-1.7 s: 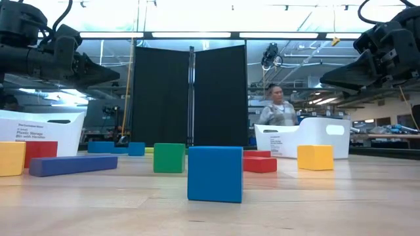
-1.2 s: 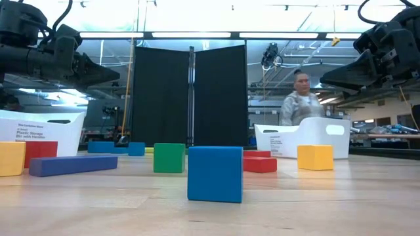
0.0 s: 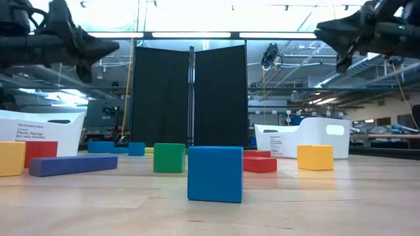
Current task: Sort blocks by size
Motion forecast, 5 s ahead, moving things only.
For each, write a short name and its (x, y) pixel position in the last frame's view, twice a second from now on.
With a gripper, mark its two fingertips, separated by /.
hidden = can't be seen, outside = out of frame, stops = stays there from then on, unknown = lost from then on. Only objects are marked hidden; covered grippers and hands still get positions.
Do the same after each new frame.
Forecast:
long yellow block: hidden hidden hidden hidden (374, 118) (280, 107) (124, 87) (30, 76) hidden hidden hidden
robot's left gripper: (119, 46)/(119, 45) (125, 52)/(124, 48) (133, 49)/(127, 36) (133, 45)/(126, 32) (131, 36)/(122, 22) outside outside outside (130, 71)/(133, 61) (143, 119)/(144, 121) (140, 135)/(135, 139)
robot's right gripper: (314, 29)/(311, 35) (312, 6)/(306, 14) outside/(392, 78) outside outside/(407, 159) (195, 42)/(198, 50) (53, 40)/(64, 49) (20, 54)/(44, 72) (165, 46)/(176, 56) (237, 16)/(242, 26) (255, 3)/(258, 14)

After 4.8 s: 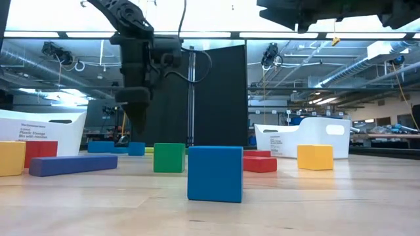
blue cube: (136, 149) (136, 149) (174, 139) (221, 127) (268, 115) hidden hidden hidden hidden hidden hidden
long red block: (255, 164) (255, 164) (255, 164) (255, 164) (255, 164) (255, 164) (255, 164) (254, 164) (234, 150) (140, 87) (52, 62)
robot's left gripper: (142, 131)/(140, 134) (140, 144)/(135, 149) (136, 157)/(134, 159) (214, 101)/(217, 99) (280, 111)/(285, 109) (244, 91)/(253, 83) (173, 56)/(176, 45) (146, 20)/(144, 4) (133, 5)/outside outside outside
robot's right gripper: (255, 4)/(258, 15) (255, 4)/(258, 14) (255, 6)/(258, 14) outside/(271, 3) outside outside (247, 70)/(247, 81) (240, 169)/(254, 164) (240, 186)/(249, 182) (122, 77)/(134, 84) (32, 62)/(48, 72)

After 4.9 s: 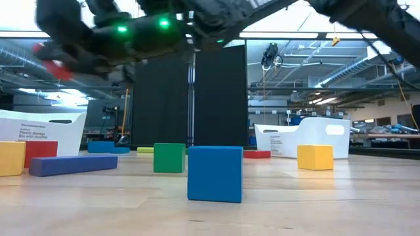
green cube: (169, 158) (169, 158) (169, 158) (169, 158) (169, 158) (221, 124) (262, 94) hidden hidden hidden hidden
robot's left gripper: outside outside (142, 47)/(140, 34) (174, 121)/(164, 115) (176, 160)/(163, 158) (228, 137)/(232, 135) (284, 99)/(290, 95) (271, 99)/(284, 91) (208, 58)/(212, 48) (184, 29)/(185, 16) (160, 15)/(158, 1)
robot's right gripper: (41, 55)/(56, 65) (29, 68)/(64, 84) (165, 59)/(181, 67) (260, 18)/(267, 30) (268, 15)/(273, 26) (276, 4)/(281, 14) outside outside (255, 77)/(254, 77) (210, 117)/(220, 115) (209, 148)/(222, 146)

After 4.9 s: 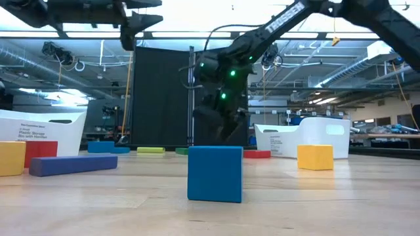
long purple block: hidden hidden (177, 108) (122, 80) hidden hidden hidden hidden hidden hidden hidden
blue cube: (215, 174) (215, 174) (215, 174) (215, 174) (215, 174) (215, 174) (216, 174) (219, 172) (221, 170) (264, 134) (276, 98)
robot's left gripper: (164, 17)/(162, 2) (151, 12)/outside outside outside outside (131, 12)/outside (148, 85)/(139, 74) (194, 105)/(166, 93) (235, 174)/(215, 192) (279, 139)/(286, 140) (283, 100)/(288, 98)
robot's right gripper: (209, 145)/(222, 143) (213, 157)/(223, 156) (216, 143)/(221, 142) (103, 65)/(112, 72) (30, 77)/(42, 85) (80, 72)/(106, 83) (224, 45)/(235, 54) (246, 30)/(255, 39) (252, 12)/(258, 25) outside/(276, 6) outside/(305, 7)

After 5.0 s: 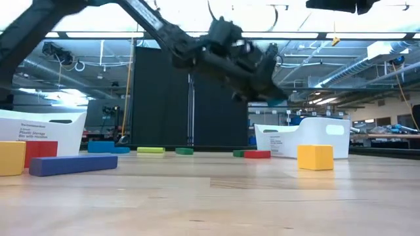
long green block: (248, 153) (248, 153) (248, 153) (248, 153) (248, 153) (248, 153) (248, 153) (248, 153) (248, 153) (221, 131) (100, 80)
robot's left gripper: (283, 100)/(288, 98) (268, 96)/(276, 84) (193, 34)/(195, 24) (164, 22)/(164, 9) (159, 2)/outside outside outside outside outside outside outside
robot's right gripper: outside/(305, 7) (279, 23)/(285, 31) (220, 80)/(230, 85) (183, 133)/(197, 133) (180, 142)/(193, 143) (202, 130)/(207, 127) (259, 142)/(246, 139) (251, 148)/(240, 144) (254, 160)/(244, 156) (222, 136)/(219, 134) (76, 46)/(84, 50)

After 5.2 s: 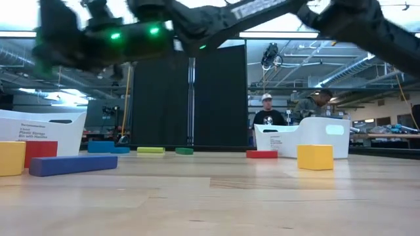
long green block: (43, 56) (62, 123) stops
red cube: hidden hidden hidden hidden hidden hidden hidden (197, 71) (263, 79) hidden hidden
robot's left gripper: outside outside (104, 19)/outside outside outside outside outside (222, 73)/(222, 72) (278, 98)/(281, 96) (266, 96)/(268, 85) (198, 31)/(196, 22)
robot's right gripper: (35, 51)/(46, 57) (32, 34)/(65, 51) (200, 27)/(211, 35) (240, 15)/(247, 25) outside/(254, 10) outside/(256, 7) outside outside (305, 41)/(301, 54) (287, 81)/(286, 89) (261, 107)/(257, 107)

